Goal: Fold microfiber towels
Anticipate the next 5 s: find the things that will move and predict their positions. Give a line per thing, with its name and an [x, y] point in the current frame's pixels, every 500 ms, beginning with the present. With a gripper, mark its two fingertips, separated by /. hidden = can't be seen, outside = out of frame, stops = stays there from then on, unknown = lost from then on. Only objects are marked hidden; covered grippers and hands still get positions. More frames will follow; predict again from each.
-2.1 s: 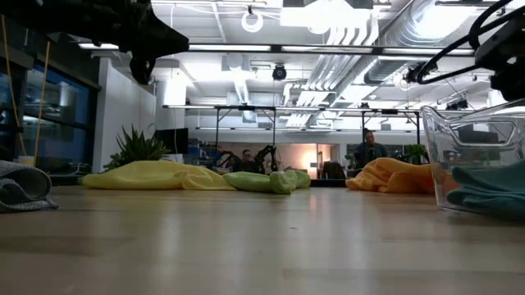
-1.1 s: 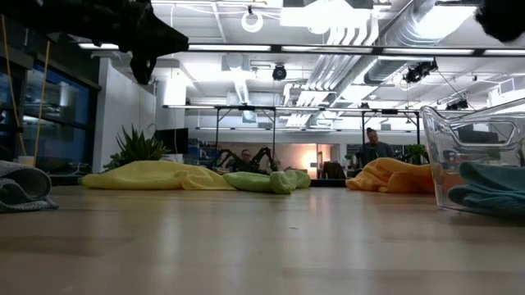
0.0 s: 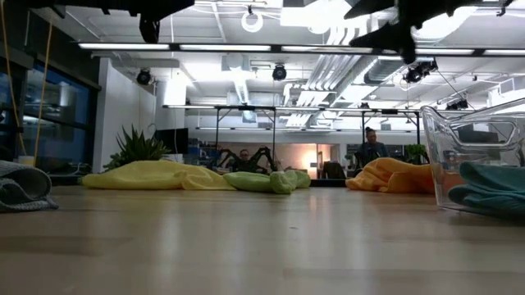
robot's left gripper: [194, 2]/outside [194, 27]/[194, 18] [207, 51]/[208, 41] [120, 38]/[79, 9] outside outside outside outside outside outside outside
robot's right gripper: [342, 20]/[348, 43] [334, 25]/[339, 44] [334, 33]/[341, 51] [335, 39]/[343, 58] [336, 43]/[344, 61] [338, 52]/[346, 69] [340, 55]/[348, 72] stops

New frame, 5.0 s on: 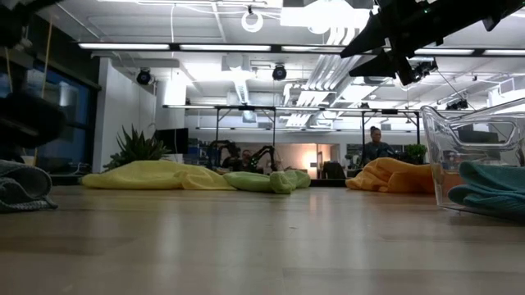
grey microfiber towel: [18, 187] [20, 186] [98, 159] [203, 136] [236, 140] [234, 138] [234, 138] [234, 138] [236, 138] [242, 117] [249, 103]
robot's left gripper: outside outside [124, 61]/[124, 61] [232, 33]/[232, 33] [225, 51]/[225, 51] [226, 54]/[226, 54] [227, 55]/[227, 55] [227, 55]/[227, 55] [225, 52]/[225, 52] [198, 24]/[198, 24] [203, 24]/[203, 24]
robot's right gripper: [340, 58]/[349, 74] [341, 58]/[349, 75] [340, 57]/[349, 75] [339, 50]/[346, 72] [323, 98]/[329, 115] [306, 170]/[305, 165] [293, 196]/[289, 180] [300, 196]/[299, 190] [311, 191]/[311, 191] [323, 60]/[323, 60] [316, 14]/[316, 14]

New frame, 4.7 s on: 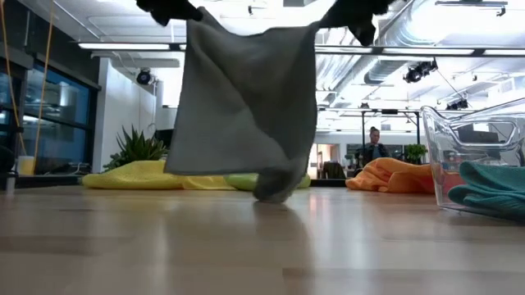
grey microfiber towel: [246, 102] [250, 103] [250, 127] [215, 123] [244, 108] [230, 45] [220, 56] [234, 74] [243, 102] [229, 117] [226, 143]
robot's left gripper: [202, 20]/[202, 20] [198, 27]/[198, 27] [170, 61]/[170, 61] [144, 27]/[144, 27] [184, 25]/[184, 25] outside outside outside [178, 21]/[178, 21] [115, 47]/[115, 47] [90, 85]/[90, 85]
robot's right gripper: [317, 26]/[317, 26] [326, 18]/[326, 18] [316, 42]/[316, 42] [328, 58]/[328, 58] [324, 26]/[324, 26] outside outside [326, 18]/[326, 18] [333, 26]/[333, 26] [353, 36]/[353, 36] [373, 76]/[373, 76]

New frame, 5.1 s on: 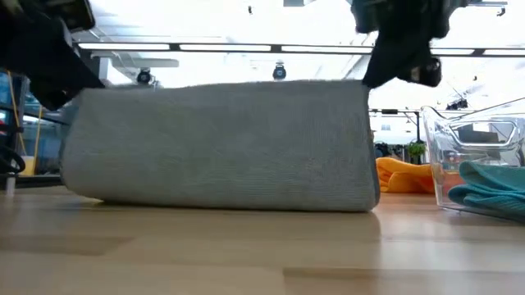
grey microfiber towel: [226, 148] [231, 165] [232, 176] [235, 183] [236, 191] [235, 195] [235, 195] [235, 195] [234, 195] [231, 193] [228, 192]
robot's left gripper: [105, 93]/[105, 93] [136, 127]/[136, 127] [146, 142]/[146, 142] [147, 159]/[147, 159] [143, 164]/[144, 165] [153, 118]/[156, 111] [195, 64]/[192, 51] [250, 111]/[250, 111] [208, 181]/[208, 181] [189, 204]/[189, 204] [195, 193]/[195, 193]
robot's right gripper: [365, 90]/[365, 90] [350, 118]/[350, 118] [351, 150]/[352, 150] [349, 154]/[349, 154] [345, 153]/[357, 159] [373, 139]/[393, 149] [372, 130]/[388, 142] [369, 97]/[382, 109] [367, 97]/[382, 108] [362, 98]/[380, 110] [344, 142]/[367, 154]

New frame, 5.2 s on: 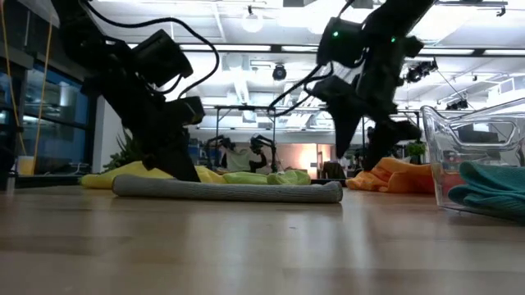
grey microfiber towel: [227, 191] [227, 191] [227, 191] [266, 188] [314, 185] [352, 182] [347, 180] [343, 178] [338, 179] [335, 186] [335, 188]
robot's left gripper: [199, 186]/[199, 186] [200, 183]/[200, 183] [210, 174]/[210, 174] [213, 99]/[213, 99] [204, 55]/[204, 55] stops
robot's right gripper: [339, 160]/[364, 172] [313, 192]/[342, 206] [303, 195]/[330, 207] [327, 206]/[328, 206] [378, 188]/[378, 188] [412, 162]/[412, 162] [368, 139]/[368, 139] [330, 154]/[330, 154] [313, 147]/[320, 153] [291, 112]/[310, 135] [371, 148]/[393, 159]

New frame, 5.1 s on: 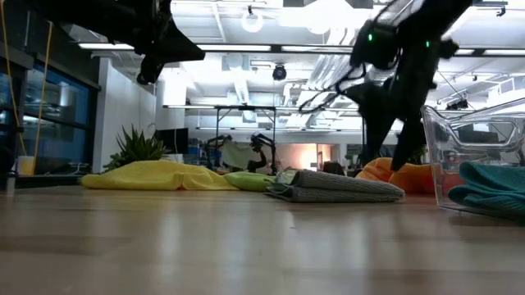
grey microfiber towel: [335, 188] [335, 188] [339, 186] [349, 176] [371, 133] [441, 43] [518, 48] [496, 88] [502, 106] [509, 123] [500, 162]
robot's right gripper: [369, 160]/[391, 171] [346, 192]/[369, 203] [359, 203]/[365, 205] [367, 183]/[368, 183] [362, 97]/[362, 97] outside outside outside outside outside outside

